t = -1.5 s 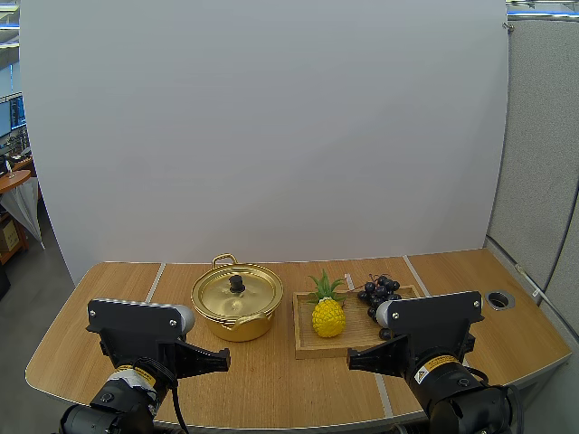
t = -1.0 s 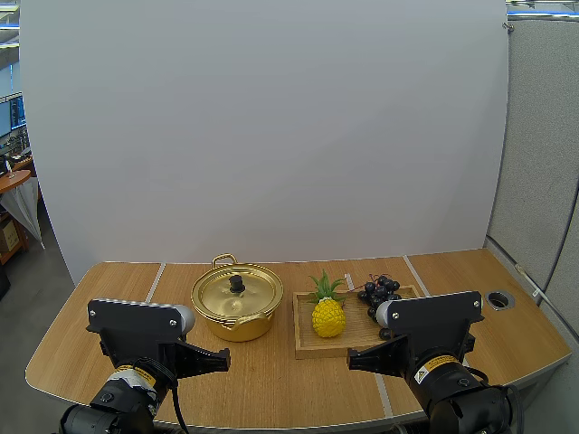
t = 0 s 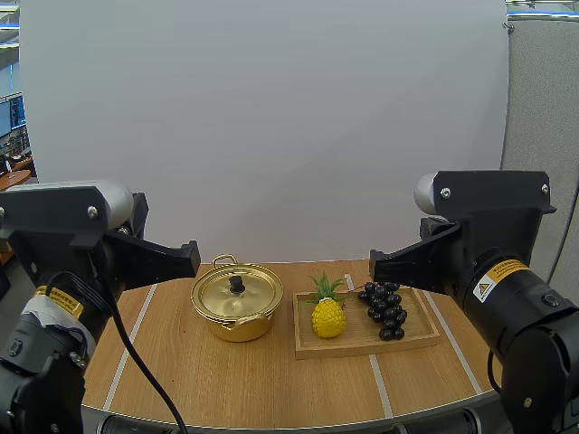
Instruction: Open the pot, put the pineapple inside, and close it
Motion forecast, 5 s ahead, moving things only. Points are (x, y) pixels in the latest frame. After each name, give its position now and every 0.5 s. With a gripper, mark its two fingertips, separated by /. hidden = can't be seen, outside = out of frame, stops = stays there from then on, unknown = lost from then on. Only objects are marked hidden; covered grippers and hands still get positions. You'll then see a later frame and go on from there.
gold pot lid with black knob: (237, 291) (237, 291) (237, 291) (237, 291) (237, 291) (237, 291) (236, 291) (234, 271) (221, 162) (194, 41) hidden
robot's left gripper: (144, 206)/(144, 206) (177, 213)/(177, 213) (168, 232)/(211, 234) (188, 234)/(225, 252) (221, 253)/(250, 270) (226, 270)/(253, 286) (230, 271)/(249, 283) (234, 273)/(244, 279) (224, 158)/(236, 166) outside outside
robot's right gripper: (427, 229)/(427, 229) (399, 247)/(399, 247) (368, 263)/(415, 263) (367, 250)/(415, 250) (367, 249)/(414, 249) (367, 249)/(414, 249) (365, 248)/(412, 249) (364, 248)/(412, 250) (362, 248)/(410, 250) (357, 254)/(404, 257) (323, 257)/(368, 260)

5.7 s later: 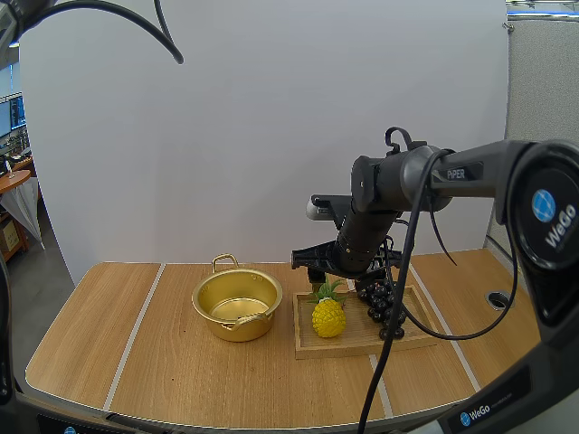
yellow toy pineapple: (327, 307) (327, 307) (328, 308) (331, 309) (301, 257) (243, 260) (237, 286) (240, 298) stops
robot's right gripper: (315, 288)/(357, 289) (313, 304)/(352, 305) (312, 318)/(350, 319) (314, 326)/(348, 327) (294, 275)/(328, 273) (218, 282)/(252, 273) (224, 310)/(255, 301) (230, 321)/(261, 312) (224, 302)/(260, 293) (226, 225)/(270, 218) (295, 227)/(307, 224)

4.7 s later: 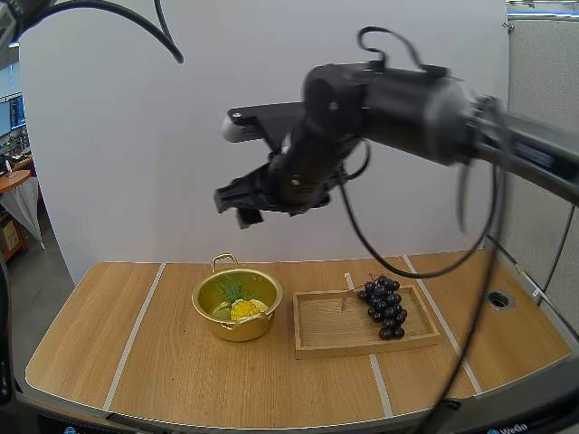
gold pot lid with black knob: hidden hidden hidden (179, 0) (193, 75) (216, 198) (235, 266) (235, 279) (232, 283) (235, 286) (237, 290)
robot's left gripper: outside outside outside outside (188, 52)/(202, 59) (225, 214)/(234, 223) (236, 251)/(244, 259) (232, 265)/(240, 272) (232, 263)/(239, 270) (237, 266)/(244, 274) (238, 274)/(246, 282)
robot's right gripper: (244, 220)/(290, 210) (310, 231)/(311, 231) stops

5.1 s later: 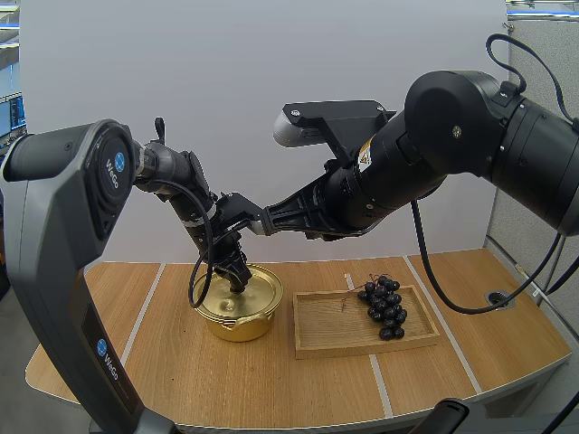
robot's left gripper: (239, 277)/(246, 284) (236, 279)/(253, 297) (209, 129)/(234, 154) outside/(199, 30) outside outside outside (60, 63)/(61, 63) (158, 246)/(158, 246) (171, 292)/(171, 292) (177, 310)/(177, 310)
robot's right gripper: (310, 229)/(310, 229) (310, 229)/(310, 229) (310, 229)/(310, 229) (294, 221)/(294, 221) (316, 91)/(316, 91) (430, 25)/(430, 25) outside (501, 24)/(501, 24) (421, 208)/(421, 208) (399, 311)/(399, 311) (401, 332)/(401, 332)

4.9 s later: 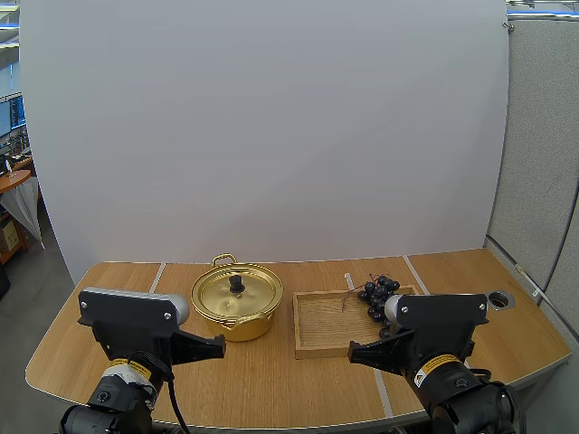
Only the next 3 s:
robot's left gripper: (174, 301)/(174, 301) (181, 323)/(181, 323) stops

